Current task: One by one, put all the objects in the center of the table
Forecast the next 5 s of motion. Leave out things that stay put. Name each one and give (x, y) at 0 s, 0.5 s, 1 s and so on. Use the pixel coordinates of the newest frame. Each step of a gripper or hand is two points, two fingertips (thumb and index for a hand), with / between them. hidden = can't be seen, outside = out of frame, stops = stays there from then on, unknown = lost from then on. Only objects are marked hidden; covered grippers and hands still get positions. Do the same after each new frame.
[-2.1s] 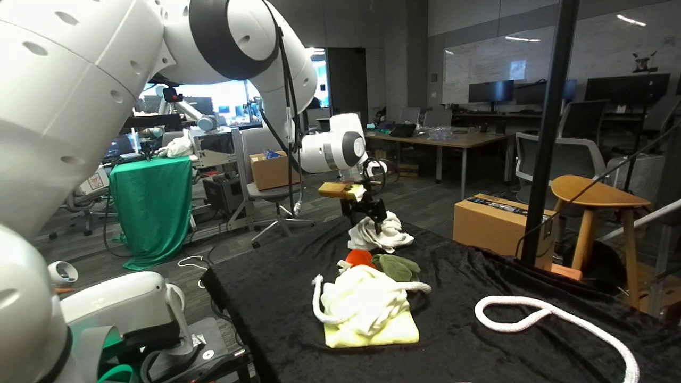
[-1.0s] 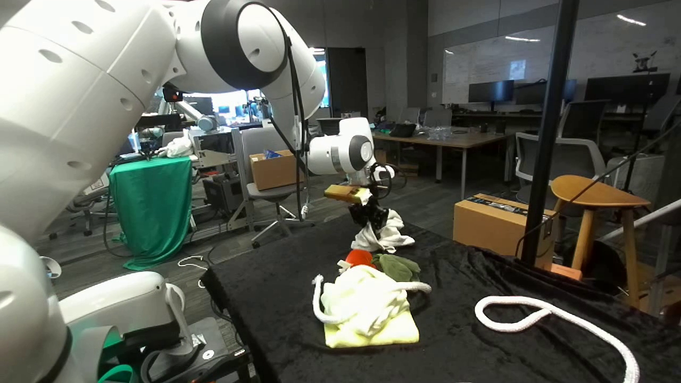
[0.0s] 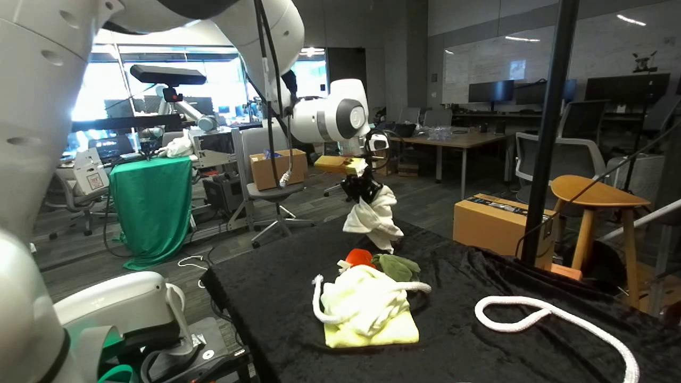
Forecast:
white towel: (373, 218) (368, 217) (362, 216) (351, 233) (342, 253) (345, 259) (348, 263) (331, 268) (322, 273) stops
gripper: (367, 213)/(364, 212) (366, 202)/(362, 201) (357, 211)/(353, 209) (341, 231)/(337, 229) (329, 254)/(324, 252) (337, 269)/(324, 260) (353, 272)/(332, 253) (356, 246)/(336, 225) (380, 228)/(358, 205) (398, 259)/(377, 229) (400, 316)/(385, 275)

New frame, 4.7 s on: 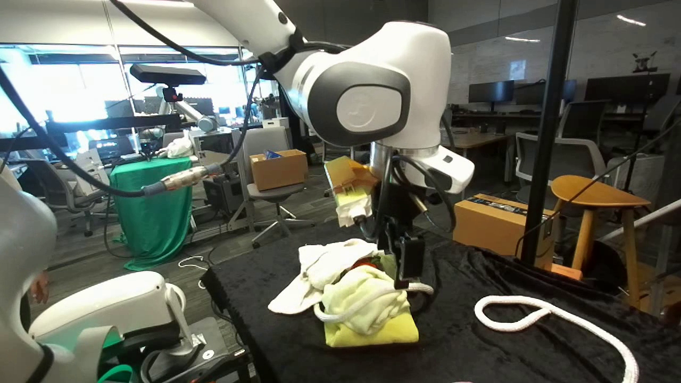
pink shirt with orange print: hidden hidden hidden hidden hidden hidden hidden hidden (451, 368) (452, 312) (449, 249)
gripper: (401, 285)/(383, 250) (393, 338)/(382, 293) (376, 382)/(373, 329) outside/(374, 365) outside outside outside outside (438, 377)/(437, 372) (445, 290)/(444, 287) (422, 207)/(420, 206)

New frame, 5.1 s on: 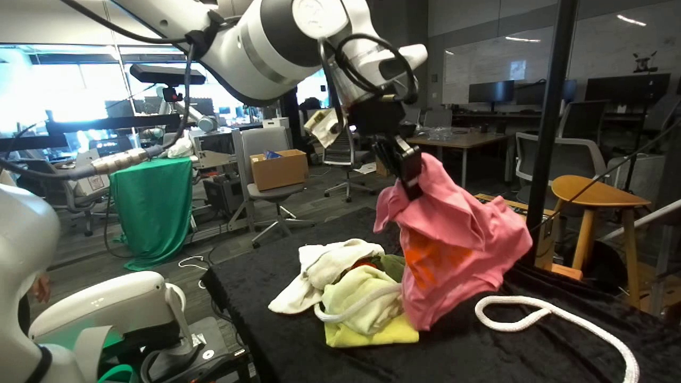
pink shirt with orange print: (449, 240) (402, 183) (376, 191) (369, 223) (367, 242) (367, 251) (370, 253) (375, 249) stops
human hand: (50, 289)/(45, 302) (50, 289)/(45, 302) (49, 288)/(45, 301) (48, 289)/(44, 302) (46, 289)/(42, 302) (46, 291)/(41, 304) (46, 294)/(41, 307) (53, 295)/(47, 308) (65, 293)/(57, 305) (59, 302)/(49, 314) (45, 313)/(34, 325)
gripper: (417, 197)/(415, 196) (380, 144)/(377, 144) (361, 154)/(358, 154) (354, 193)/(351, 193) (352, 224)/(349, 223) (361, 247)/(355, 246) (377, 250)/(352, 244) (427, 231)/(388, 224) (450, 208)/(409, 202) (502, 212)/(455, 204) (551, 244)/(497, 232)

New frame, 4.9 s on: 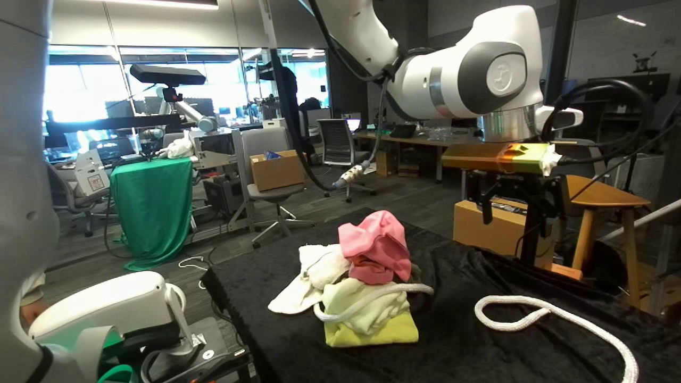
gripper: (545, 235)/(491, 224) (557, 266)/(504, 251) (550, 285)/(498, 266) (545, 302)/(495, 279) (548, 309)/(497, 283) (529, 321)/(482, 293) (525, 323)/(479, 295) (530, 328)/(483, 299) (539, 339)/(490, 307) stops

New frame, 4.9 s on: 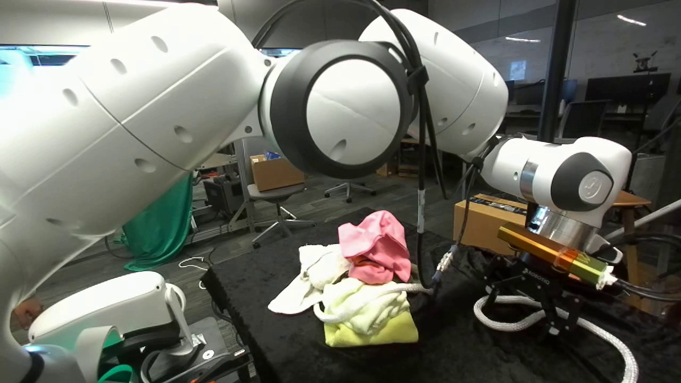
long white rope: (557, 321) (557, 321) (557, 321) (557, 321) (557, 321) (557, 321) (558, 320) (561, 317) (564, 313) (564, 310) (538, 296)
gripper: (540, 343)/(491, 310) (542, 345)/(493, 312) (543, 345)/(493, 312) (545, 345)/(495, 312) (547, 342)/(497, 310) (532, 336)/(509, 321) (531, 334)/(511, 321) (535, 313)/(533, 312) (536, 304)/(533, 303) (534, 265)/(531, 264) (516, 214)/(513, 213)

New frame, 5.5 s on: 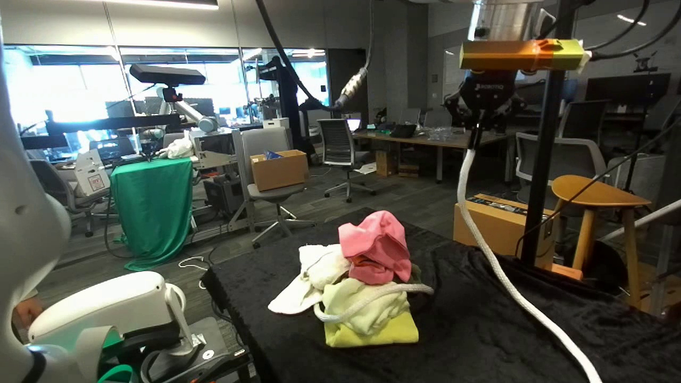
long white rope: (510, 282) (466, 254) (423, 227) (407, 227) (400, 232) (392, 241) (383, 251) (377, 259) (376, 262) (372, 273) (372, 273)
human hand: (44, 312)/(32, 327) (48, 308)/(36, 322) (53, 304)/(41, 318) (66, 292)/(55, 305) (63, 290)/(54, 301) outside outside outside outside outside outside
gripper: (475, 148)/(473, 148) (432, 103)/(430, 103) (406, 82)/(404, 83) (381, 96)/(379, 96) (342, 121)/(340, 121) (314, 172)/(313, 172) (293, 230)/(291, 229) (312, 232)/(298, 228) (331, 235)/(299, 223) (343, 231)/(304, 218) (331, 184)/(290, 177)

